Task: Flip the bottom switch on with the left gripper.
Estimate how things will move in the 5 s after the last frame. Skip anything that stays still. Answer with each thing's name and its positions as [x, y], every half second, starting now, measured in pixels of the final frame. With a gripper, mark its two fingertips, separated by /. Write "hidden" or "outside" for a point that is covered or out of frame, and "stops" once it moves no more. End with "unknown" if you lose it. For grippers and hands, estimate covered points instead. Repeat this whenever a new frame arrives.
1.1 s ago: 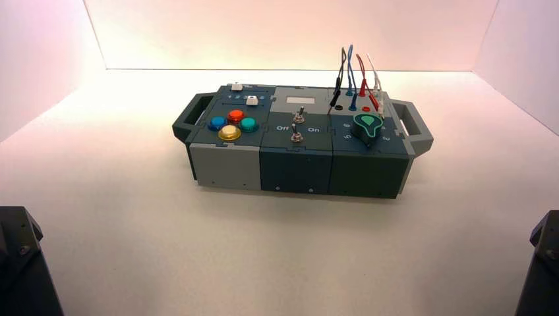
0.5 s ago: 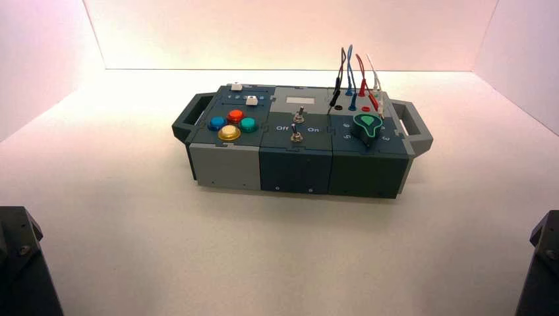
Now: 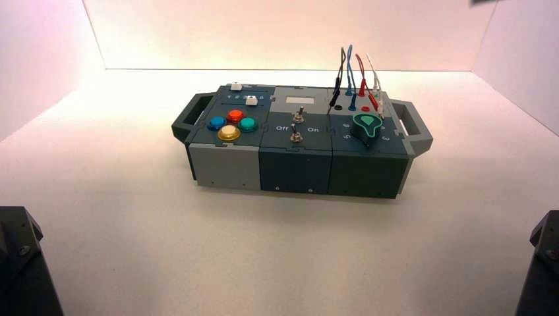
robot's left gripper: outside outside outside outside [229, 54]/[229, 54] [256, 96]/[256, 96] [266, 122]/[266, 122] [275, 113]/[275, 113] [282, 124]/[282, 124] [289, 133]/[289, 133] [287, 133]/[287, 133]
robot's right gripper: outside [427, 56]/[427, 56] [413, 104]/[414, 104] [405, 117]/[405, 117] stops

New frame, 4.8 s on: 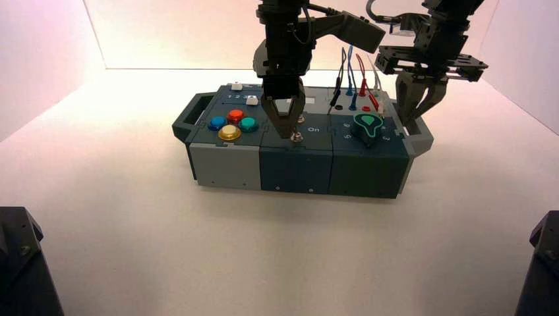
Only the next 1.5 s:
robot's left gripper: [289, 134]/[289, 134] [289, 130]/[289, 130] [291, 128]/[291, 128] [313, 132]/[313, 133]

